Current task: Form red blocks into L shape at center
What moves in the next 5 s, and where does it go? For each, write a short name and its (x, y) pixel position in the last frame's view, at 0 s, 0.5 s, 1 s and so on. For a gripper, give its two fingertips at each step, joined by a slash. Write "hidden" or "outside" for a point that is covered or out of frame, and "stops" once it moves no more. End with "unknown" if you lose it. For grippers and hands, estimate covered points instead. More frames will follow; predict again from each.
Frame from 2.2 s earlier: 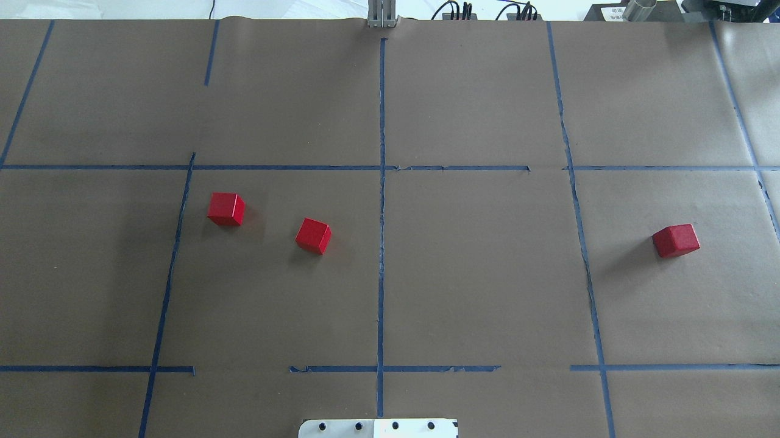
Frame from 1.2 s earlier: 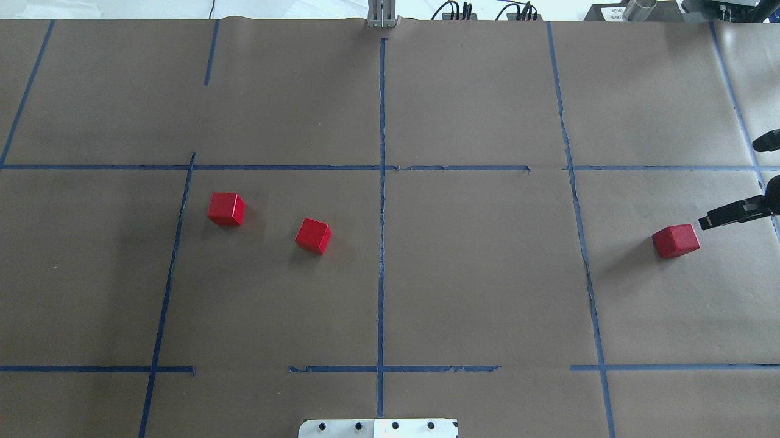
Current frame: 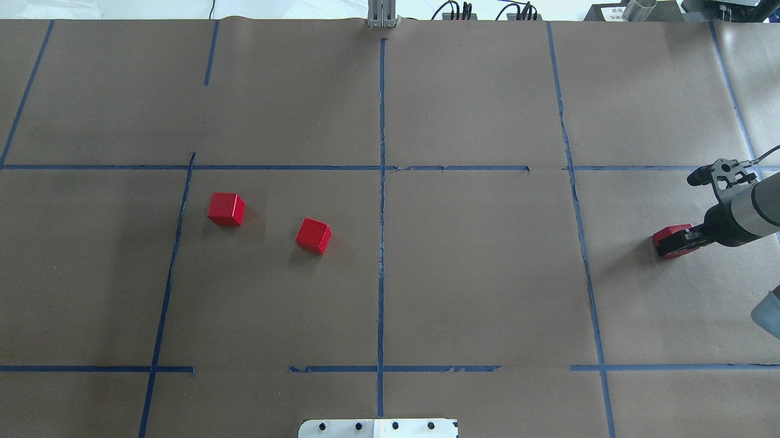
red cube: (675, 241) (675, 241) (636, 214) (514, 213) (438, 232) (395, 251) (379, 259) stops
robot's right gripper: (651, 258)/(688, 249) (647, 261)/(679, 253) (612, 235)/(636, 230) (496, 227)/(523, 225) (385, 247)/(412, 248) (360, 269)/(387, 270) (362, 274)/(389, 275) (362, 274)/(389, 275) (359, 274)/(392, 274) (349, 254)/(396, 256) (399, 172)/(446, 176)

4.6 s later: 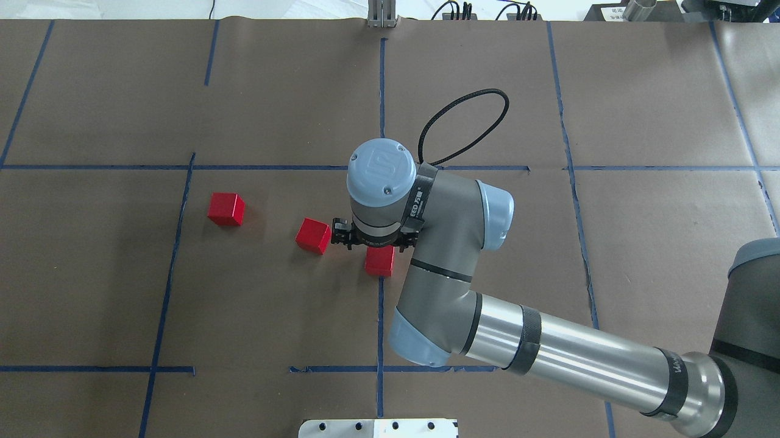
robot's left gripper: outside outside outside outside outside (82, 168)/(125, 174) (213, 206)/(258, 210) (281, 230)/(326, 235) (293, 234)/(337, 238) (295, 239)/(334, 242) (308, 237)/(334, 240)
robot's right gripper: (350, 246)/(397, 249) (411, 165)/(458, 168) (561, 111)/(603, 106) (723, 127)/(760, 114) outside outside stops

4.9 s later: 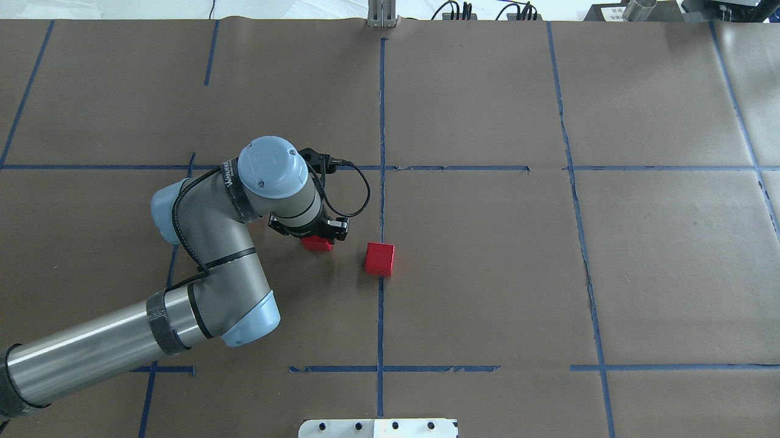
red cube: (317, 235) (337, 220) (363, 217) (380, 227) stops
robot's left gripper: (306, 239)/(333, 241) (321, 225)/(347, 227) (357, 216)/(382, 217) (369, 232)/(394, 234) (370, 236)/(396, 239) (370, 237)/(396, 239) (370, 237)/(396, 239) (371, 238)/(397, 240) (369, 238)/(397, 240) (362, 236)/(403, 240) (344, 217)/(390, 222)

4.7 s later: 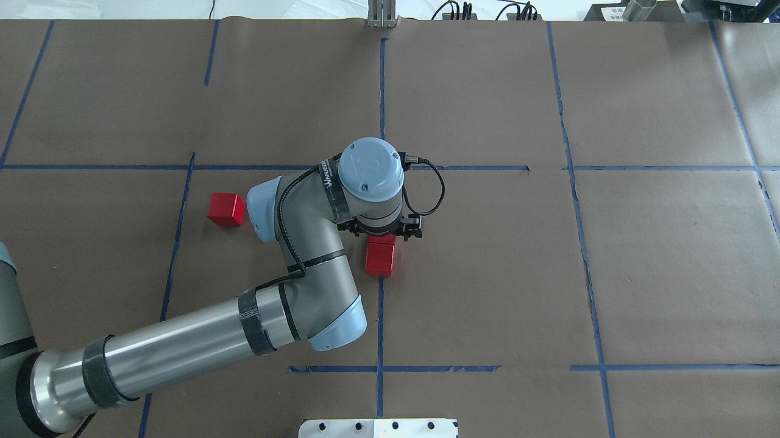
red cube: (225, 209) (225, 209) (225, 209) (225, 209) (225, 209) (225, 209) (232, 209) (254, 205) (275, 206) (305, 220) (327, 223)
robot's left gripper: (360, 232)/(404, 236) (303, 200)/(350, 207) (212, 173)/(257, 183) (198, 186)/(242, 196) (205, 202)/(248, 213) (208, 206)/(250, 216) (217, 210)/(251, 216) (243, 205)/(270, 203) (267, 217)/(291, 202) (300, 236)/(312, 212) (321, 238)/(328, 213)

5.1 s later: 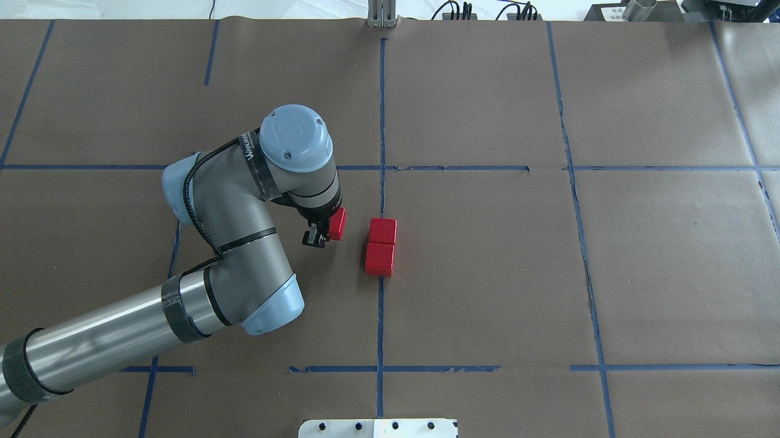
red cube: (329, 223) (337, 227) (345, 231) (353, 236) (352, 233) (351, 229) stops
robot's left gripper: (324, 239)/(331, 214) (342, 250)/(348, 226) (348, 253)/(355, 228) (350, 252)/(356, 227) (350, 251)/(356, 227) (349, 246)/(354, 221) (349, 244)/(353, 219) (350, 244)/(355, 219) (352, 244)/(357, 217) (351, 245)/(359, 213) (324, 239)/(346, 196)

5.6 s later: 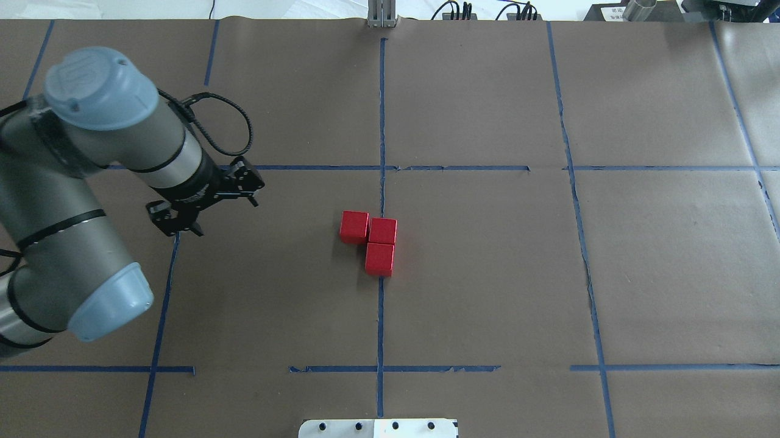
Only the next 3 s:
robot's left gripper: (203, 230)/(252, 203) (40, 191)/(97, 192) outside outside outside outside outside

